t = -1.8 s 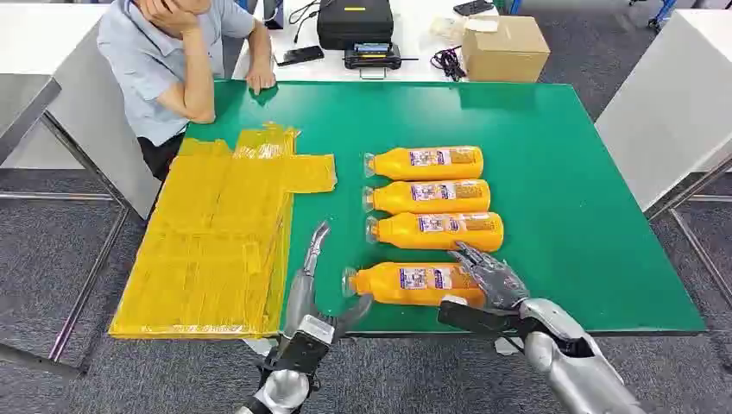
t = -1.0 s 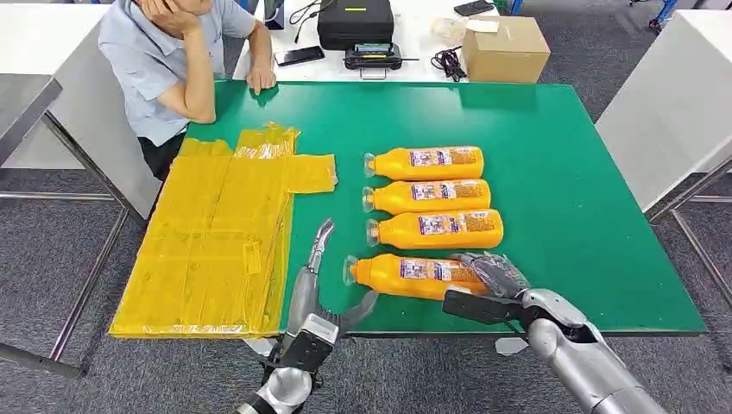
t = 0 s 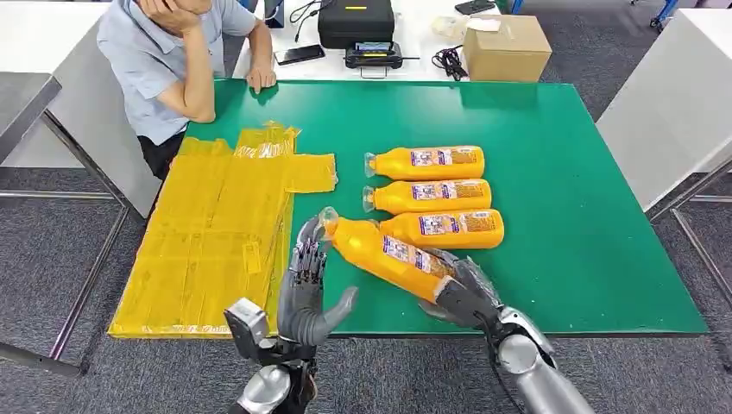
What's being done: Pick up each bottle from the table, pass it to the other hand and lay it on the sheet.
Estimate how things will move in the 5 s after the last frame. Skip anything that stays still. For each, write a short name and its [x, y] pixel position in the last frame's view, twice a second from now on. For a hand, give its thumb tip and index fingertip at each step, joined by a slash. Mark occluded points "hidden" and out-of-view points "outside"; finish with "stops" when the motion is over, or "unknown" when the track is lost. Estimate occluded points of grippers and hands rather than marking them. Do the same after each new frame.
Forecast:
orange detergent bottle: [389, 256] [389, 240] [376, 236] [344, 243] [324, 245] [321, 246] [325, 248] [326, 252] [329, 264] [310, 264] [280, 254]
left robot hand: [353, 289]/[324, 220] [322, 273]/[288, 216] [312, 271]/[293, 231] [311, 268]/[302, 237] [310, 263]/[298, 232] [309, 258]/[295, 231] [316, 258]/[298, 229] [328, 266]/[300, 230] [346, 290]/[326, 238] [336, 292]/[335, 240] [310, 276]/[322, 237]
right robot hand: [421, 303]/[426, 249] [416, 290]/[426, 237] [405, 288]/[416, 234] [377, 294]/[387, 236] [359, 297]/[368, 237] [353, 297]/[363, 239] [356, 304]/[367, 243] [366, 314]/[377, 243] [378, 316]/[398, 242] [376, 309]/[400, 239] [368, 305]/[390, 234]
human hand on the left: [167, 9]/[149, 0] [167, 9]/[149, 0] [167, 9]/[149, 0] [167, 9]/[149, 0] [167, 9]/[149, 0] [167, 9]/[149, 0] [167, 9]/[149, 0] outside [304, 70]/[311, 75] [306, 72]/[313, 77] [308, 75]/[315, 80]

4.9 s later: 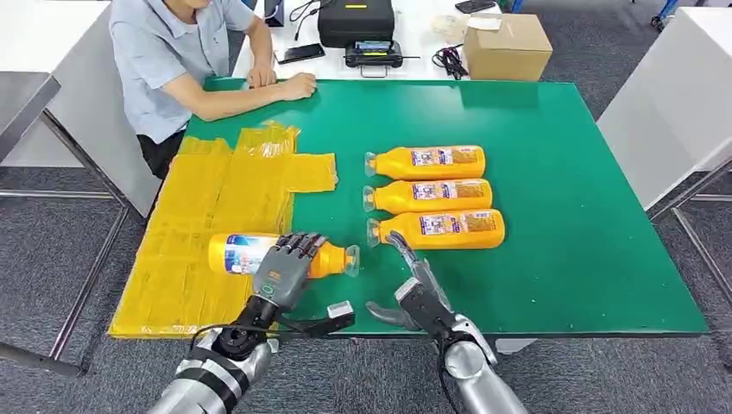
orange detergent bottle: [281, 255] [274, 248] [270, 246] [270, 246] [270, 246] [270, 246] [267, 245] [261, 232] [259, 188] [256, 145] [255, 128]
orange detergent bottle: [437, 230] [437, 230] [437, 230] [437, 230] [437, 230] [447, 245] [457, 261] [458, 261] [459, 258] stops
left robot hand: [311, 278]/[324, 238] [304, 270]/[316, 231] [300, 268]/[313, 228] [338, 293]/[352, 243] [362, 308]/[366, 248] [344, 295]/[316, 230] [343, 298]/[310, 231] [342, 298]/[313, 233] [345, 298]/[313, 232] [347, 298]/[313, 230] [351, 303]/[319, 233]
right robot hand: [368, 304]/[390, 233] [369, 306]/[391, 236] [371, 310]/[393, 239] [409, 294]/[435, 227] [437, 278]/[471, 215] [433, 266]/[480, 211] [438, 271]/[475, 210] [441, 278]/[462, 210] [444, 279]/[460, 213] [447, 280]/[458, 216] [452, 282]/[460, 220]
human hand on the left: [308, 74]/[315, 80] [308, 76]/[315, 82] [309, 77]/[316, 82] [317, 84]/[324, 91] [339, 126]/[343, 139] [391, 241]/[385, 263] [343, 246]/[334, 270] [275, 216]/[266, 242] [280, 155]/[277, 173] [284, 95]/[288, 104] [290, 71]/[297, 77]

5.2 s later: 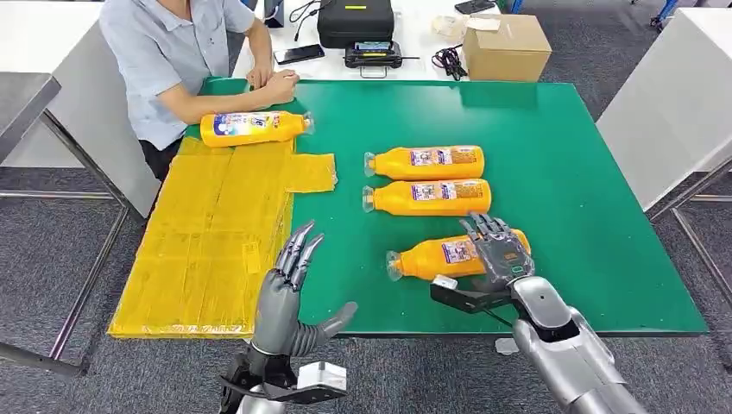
orange detergent bottle: [460, 254] [460, 254] [460, 254] [460, 254] [459, 253] [461, 247] [463, 241] [442, 239] [405, 240] [368, 237] [351, 231]
left robot hand: [353, 305]/[323, 236] [357, 310]/[327, 240] [360, 316]/[331, 245] [364, 319]/[336, 248] [367, 317]/[339, 246] [369, 319]/[341, 247] [369, 322]/[344, 251] [355, 306]/[323, 242] [332, 278]/[287, 224] [353, 291]/[324, 238] [361, 293]/[336, 240]
right robot hand: [453, 282]/[461, 221] [463, 286]/[470, 226] [472, 284]/[482, 226] [474, 282]/[483, 224] [467, 276]/[475, 218] [469, 268]/[478, 218] [478, 261]/[485, 221] [460, 266]/[468, 226] [423, 279]/[432, 230] [387, 277]/[397, 224] [369, 273]/[379, 218]

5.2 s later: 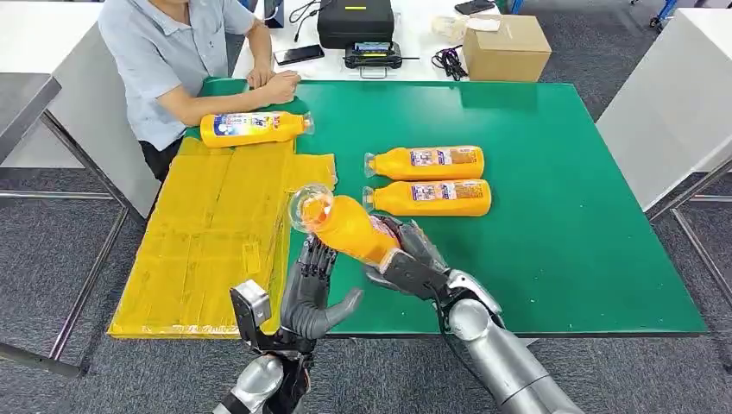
orange detergent bottle: [350, 229] [331, 249] [325, 255] [318, 253] [316, 252] [318, 258] [268, 248] [245, 246] [235, 241] [238, 231] [242, 233]
left robot hand: [360, 292]/[334, 238] [357, 274]/[317, 207] [353, 271]/[321, 212] [342, 265]/[328, 224] [344, 265]/[320, 224] [329, 292]/[332, 232] [281, 278]/[288, 225] [264, 271]/[271, 221] [257, 264]/[263, 216] [264, 258]/[273, 210] [287, 263]/[290, 209]
right robot hand: [367, 271]/[376, 216] [366, 278]/[356, 228] [364, 284]/[352, 232] [357, 291]/[350, 223] [360, 292]/[363, 220] [366, 293]/[369, 222] [371, 297]/[376, 225] stops

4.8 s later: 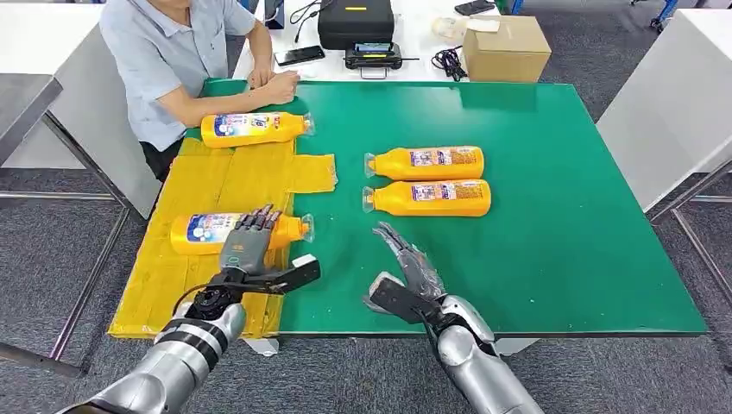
orange detergent bottle: [240, 232] [246, 234] [246, 234] [246, 234] [246, 234] [245, 225] [242, 178] [241, 159] stops
orange detergent bottle: [429, 197] [429, 197] [429, 197] [431, 205] [442, 243] [455, 266] [455, 266] [454, 262] [453, 254] [451, 247] [457, 245]
left robot hand: [270, 260]/[280, 212] [312, 268]/[304, 205] [312, 250]/[277, 189] [303, 246]/[247, 197] [305, 268]/[264, 235] [316, 294]/[267, 241] [339, 301]/[291, 231] [352, 304]/[305, 226] [356, 304]/[312, 225] [361, 303]/[319, 223] [368, 305]/[327, 224]
right robot hand: [365, 301]/[374, 229] [366, 298]/[381, 225] [360, 296]/[377, 213] [394, 274]/[434, 207] [474, 283]/[515, 225] [509, 300]/[527, 239] [489, 294]/[508, 235] [478, 287]/[494, 231] [473, 278]/[485, 228] [468, 270]/[475, 225] [474, 266]/[477, 226]
human hand on the left: [291, 72]/[299, 78] [289, 71]/[297, 77] [313, 108]/[322, 121] [354, 168]/[357, 191] [390, 219]/[390, 245] [372, 220]/[379, 237] [294, 171]/[289, 191] [270, 137]/[264, 156] [282, 114]/[281, 127] [294, 90]/[299, 98] [300, 82]/[308, 88]

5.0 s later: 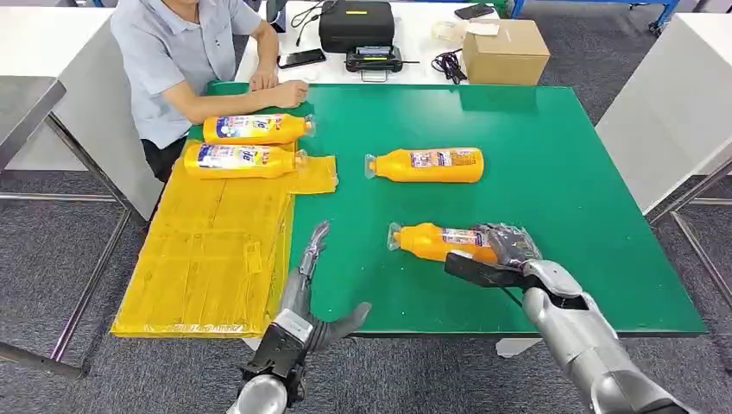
orange detergent bottle: [457, 245] [464, 241] [454, 245] [408, 230] [367, 221] [351, 231] [338, 238] [331, 241] [325, 240] [323, 239] [288, 234]
left robot hand: [368, 305]/[327, 224] [366, 300]/[324, 221] [359, 295]/[323, 237] [357, 291]/[335, 255] [353, 283]/[340, 261] [347, 265]/[312, 220] [344, 248]/[300, 195] [340, 244]/[310, 199] [336, 244]/[317, 207] [337, 244]/[319, 209] [311, 256]/[302, 207]
right robot hand: [474, 266]/[477, 226] [482, 265]/[486, 225] [476, 270]/[483, 230] [433, 262]/[436, 214] [396, 257]/[394, 203] [386, 261]/[376, 212] [376, 264]/[362, 215] [369, 267]/[355, 217] [365, 269]/[350, 211] [367, 272]/[358, 206] [387, 277]/[394, 207]

